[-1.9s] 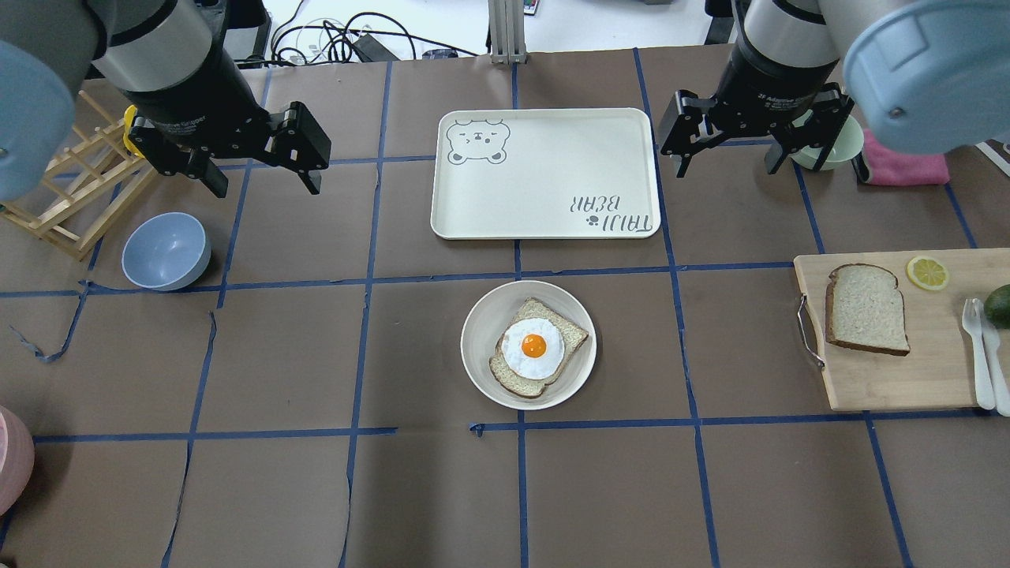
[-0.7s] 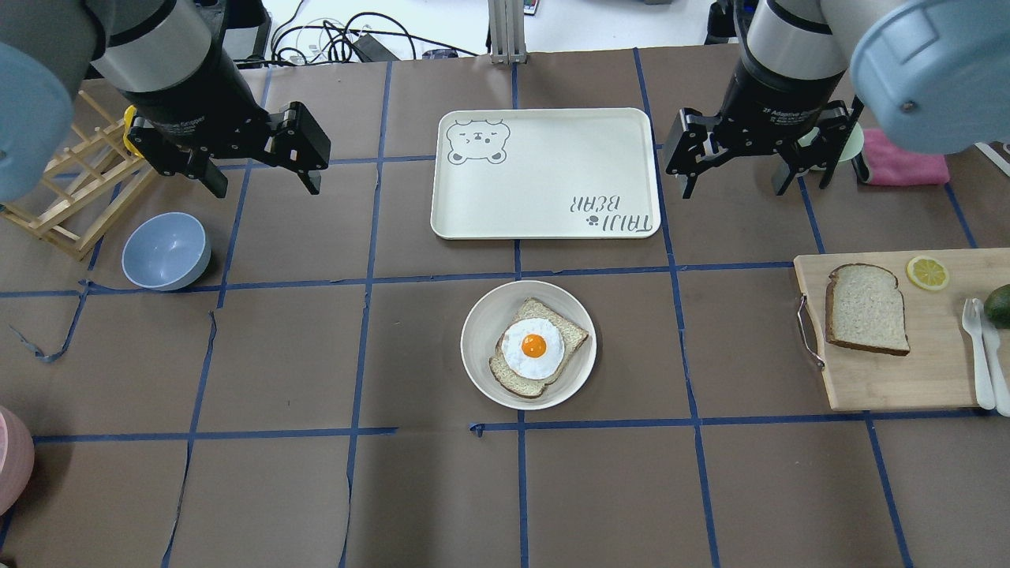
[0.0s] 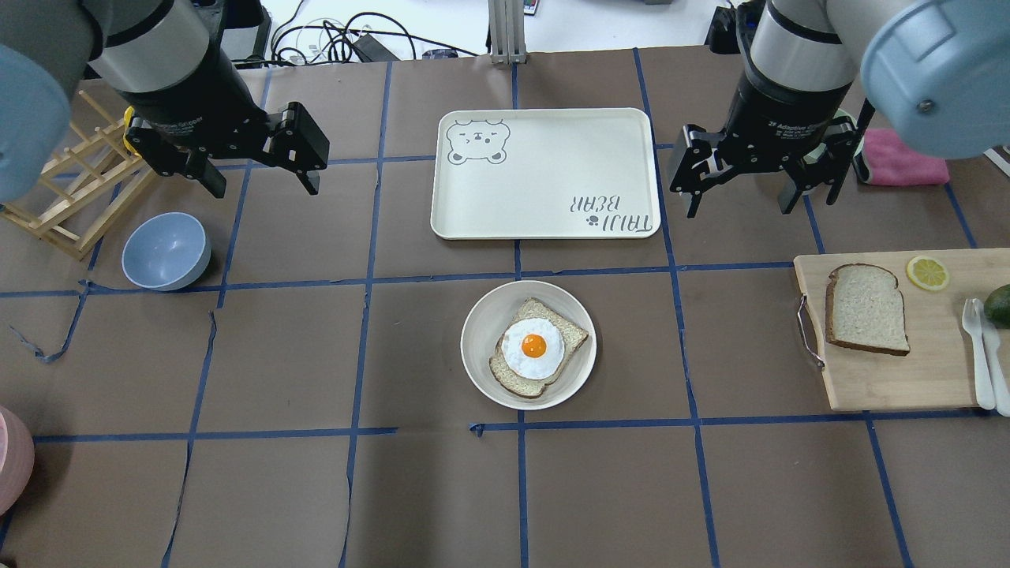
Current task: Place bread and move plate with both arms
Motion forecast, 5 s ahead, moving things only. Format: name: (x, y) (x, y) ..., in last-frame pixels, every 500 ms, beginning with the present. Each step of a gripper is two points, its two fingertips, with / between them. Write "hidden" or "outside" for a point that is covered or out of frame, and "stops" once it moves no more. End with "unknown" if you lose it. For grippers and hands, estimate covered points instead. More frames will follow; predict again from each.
robot's right gripper: (693, 212)/(779, 209) (691, 210)/(778, 207) (691, 206)/(777, 201) (701, 205)/(785, 198) (772, 202)/(854, 199) (821, 223)/(893, 230) (837, 246)/(891, 256) (830, 264)/(879, 276) (823, 272)/(868, 286) (825, 276)/(861, 287) (831, 281)/(846, 286)

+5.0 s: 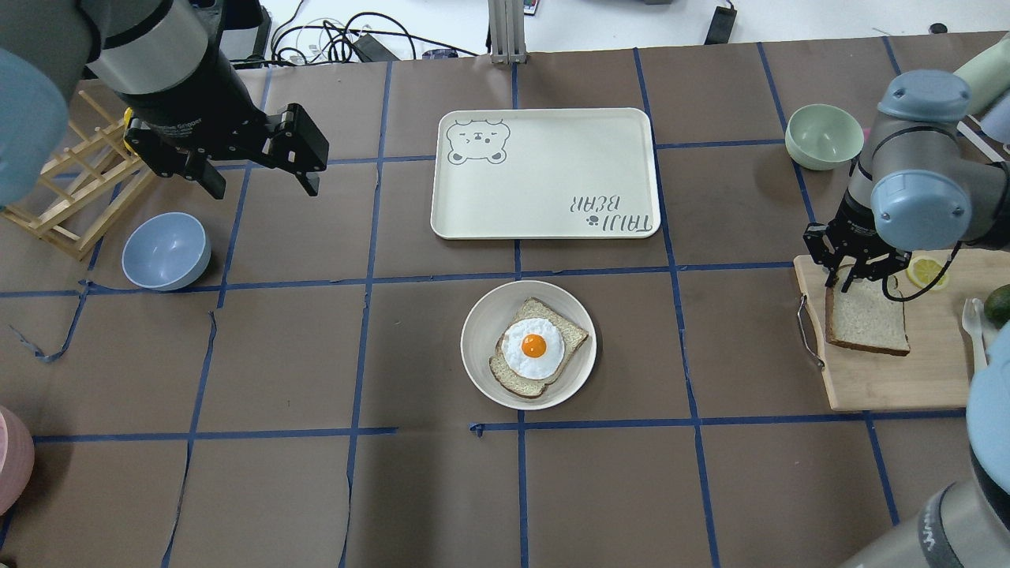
plain bread slice: (866, 309) (869, 311) (877, 301) (868, 288) (633, 312) (533, 351) (534, 364) (535, 361) stops
robot's right gripper: (831, 281)/(846, 286) (846, 277)/(848, 278) (860, 267)/(862, 268) (820, 242)/(822, 243) (614, 268)/(616, 269) (526, 313)/(528, 314) (529, 322)/(530, 323) (535, 314)/(536, 315) (531, 307)/(534, 310) (523, 284)/(536, 298) (549, 245)/(587, 264)

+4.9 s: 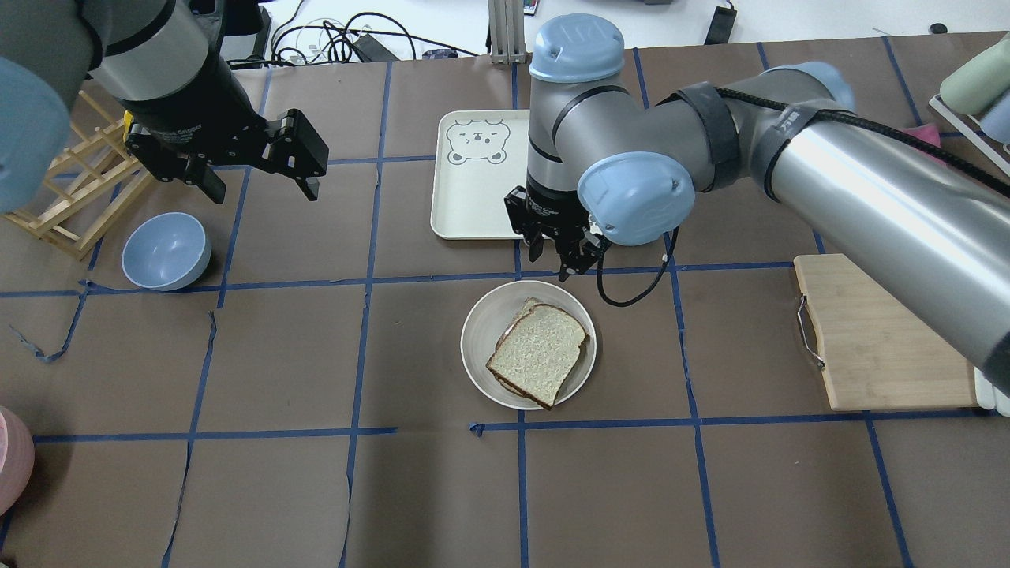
plain bread slice: (538, 355) (538, 355) (538, 355) (538, 355) (538, 355) (538, 355) (538, 355) (535, 354) (531, 347) (536, 311) (534, 216)
round white plate: (529, 344) (529, 344) (529, 344) (529, 344) (529, 344) (529, 344) (529, 344) (526, 344) (522, 335) (524, 299) (513, 211)
bread slice with fried egg: (537, 347) (537, 347) (537, 347) (537, 347) (537, 347) (537, 347) (537, 347) (534, 347) (530, 339) (531, 304) (526, 215)
robot's left gripper: (226, 196)/(311, 193) (225, 195)/(310, 192) (256, 208)/(334, 205) (348, 263)/(409, 256) (398, 303)/(454, 302) (423, 326)/(474, 329) (435, 337)/(477, 341) (450, 343)/(476, 346) (461, 338)/(465, 338) (460, 292)/(463, 291) (453, 231)/(455, 230)
robot's right gripper: (541, 260)/(563, 275) (557, 220)/(628, 232) (582, 209)/(660, 213) (655, 193)/(733, 192) (674, 190)/(754, 191) (680, 189)/(761, 188) (688, 187)/(771, 185) stops

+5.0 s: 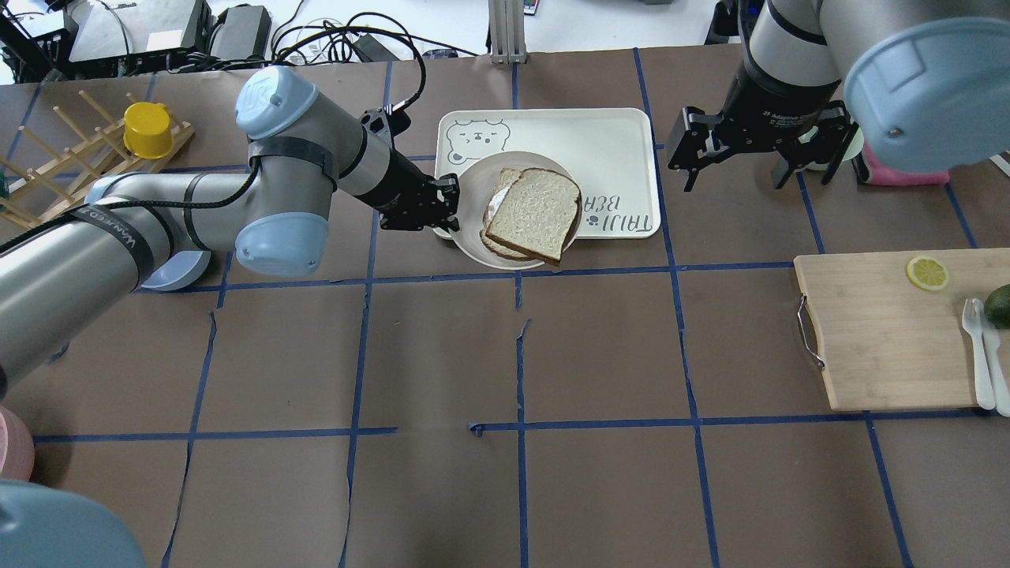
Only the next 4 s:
plain bread slice: (533, 215) (533, 168) (538, 143) (544, 152) (544, 160) stops
round white plate: (513, 210) (514, 163) (521, 141) (528, 152) (527, 160) stops
bread slice with fried egg: (526, 213) (525, 168) (531, 145) (536, 155) (537, 163) stops
robot's left gripper: (453, 230)/(455, 229) (455, 169)/(457, 168) (464, 152)/(466, 151) (472, 163)/(474, 162) (469, 174)/(478, 169) (440, 167)/(481, 145) (374, 166)/(437, 142) (291, 188)/(372, 169) (242, 195)/(329, 189)
robot's right gripper: (689, 184)/(772, 182) (692, 182)/(775, 180) (693, 178)/(775, 176) (705, 157)/(792, 155) (708, 183)/(796, 180) stops

